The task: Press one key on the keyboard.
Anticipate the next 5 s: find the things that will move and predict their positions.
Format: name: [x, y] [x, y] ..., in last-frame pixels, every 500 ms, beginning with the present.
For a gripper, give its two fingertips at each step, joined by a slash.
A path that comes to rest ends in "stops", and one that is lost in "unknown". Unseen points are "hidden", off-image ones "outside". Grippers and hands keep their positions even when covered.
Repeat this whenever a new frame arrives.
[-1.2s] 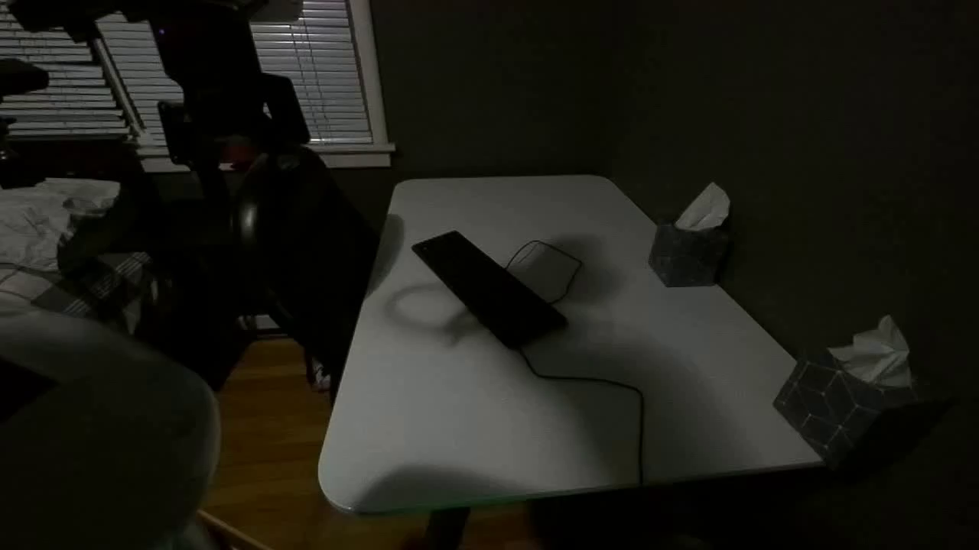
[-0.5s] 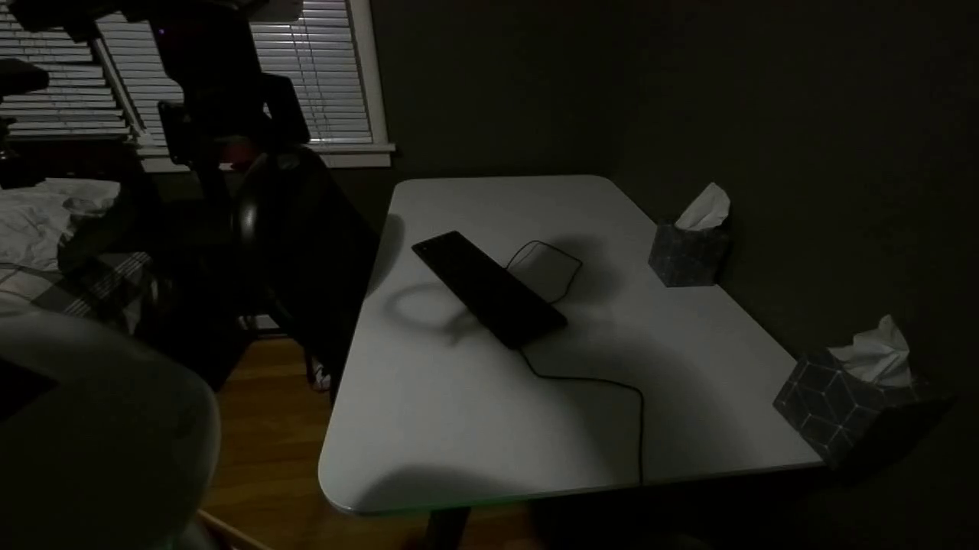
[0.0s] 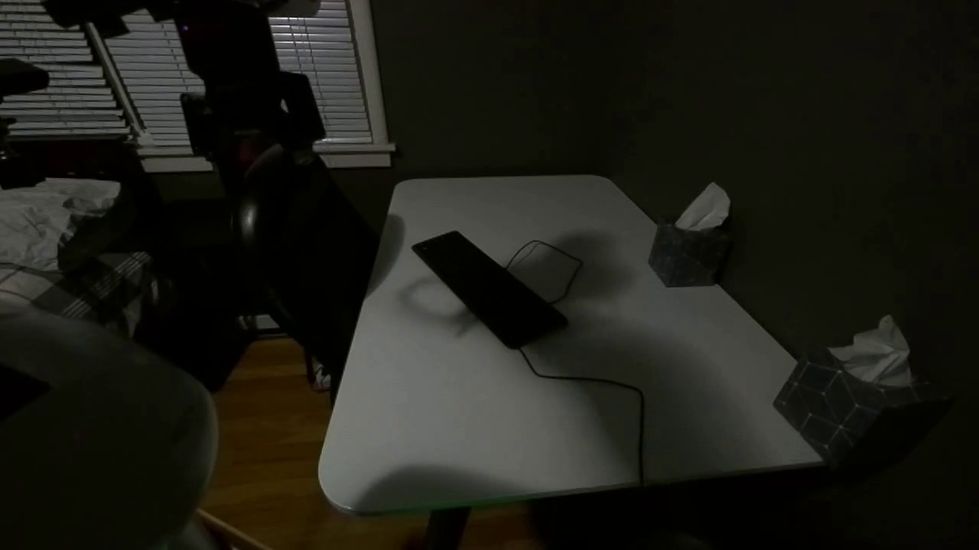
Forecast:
gripper: [304, 192]/[243, 198] [368, 200]/[324, 189] [405, 206]/[394, 198] [445, 222]/[445, 222] [448, 225]/[448, 225] [461, 254]/[461, 254] [472, 269]/[472, 268] [479, 279]/[479, 279] [477, 288]/[476, 288] stops

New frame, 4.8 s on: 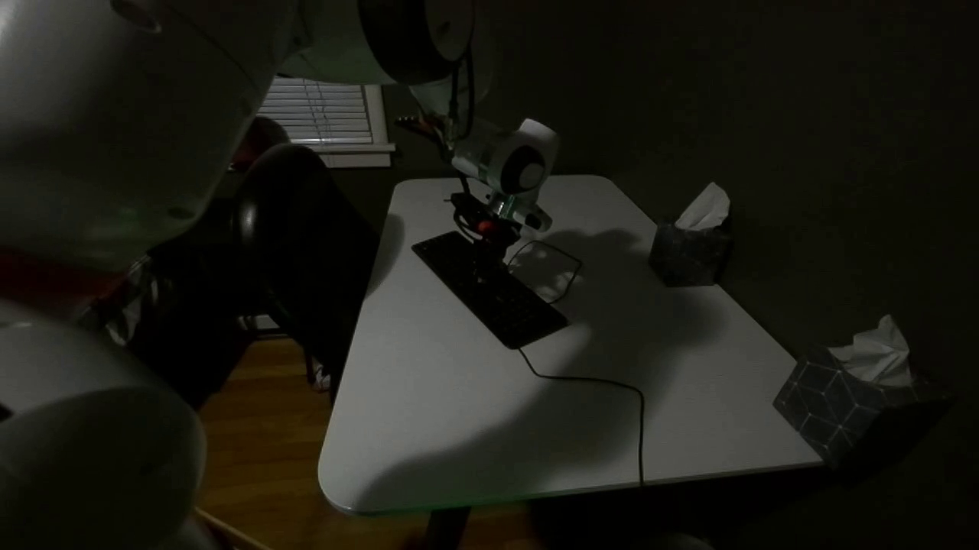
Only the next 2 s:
gripper: [475, 293]/[475, 293] [472, 288]/[472, 288] [466, 246]/[460, 240] [493, 213]/[466, 198] [498, 200]/[465, 183]

